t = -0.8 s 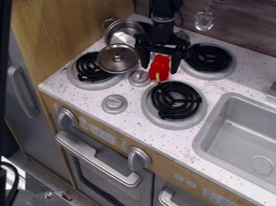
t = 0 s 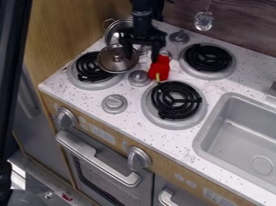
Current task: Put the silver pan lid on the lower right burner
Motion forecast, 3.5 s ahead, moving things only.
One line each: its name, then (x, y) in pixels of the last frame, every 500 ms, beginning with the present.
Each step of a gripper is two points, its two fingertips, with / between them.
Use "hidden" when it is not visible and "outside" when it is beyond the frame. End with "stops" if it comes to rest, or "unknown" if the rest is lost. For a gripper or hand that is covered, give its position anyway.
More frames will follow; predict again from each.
silver pan lid: (118, 58) (118, 58) (118, 58) (117, 59) (113, 65) (110, 65) (136, 81) (163, 108)
small silver pot: (125, 37) (125, 37) (125, 37) (125, 37) (130, 38) (135, 42) (135, 43) (135, 44)
black robot gripper: (129, 59)/(154, 62) (117, 51)/(141, 53) (107, 47)/(130, 50) (108, 58)/(124, 60) (108, 65)/(117, 66) (106, 66)/(115, 67) (132, 82)/(141, 83) (158, 109)/(167, 111)

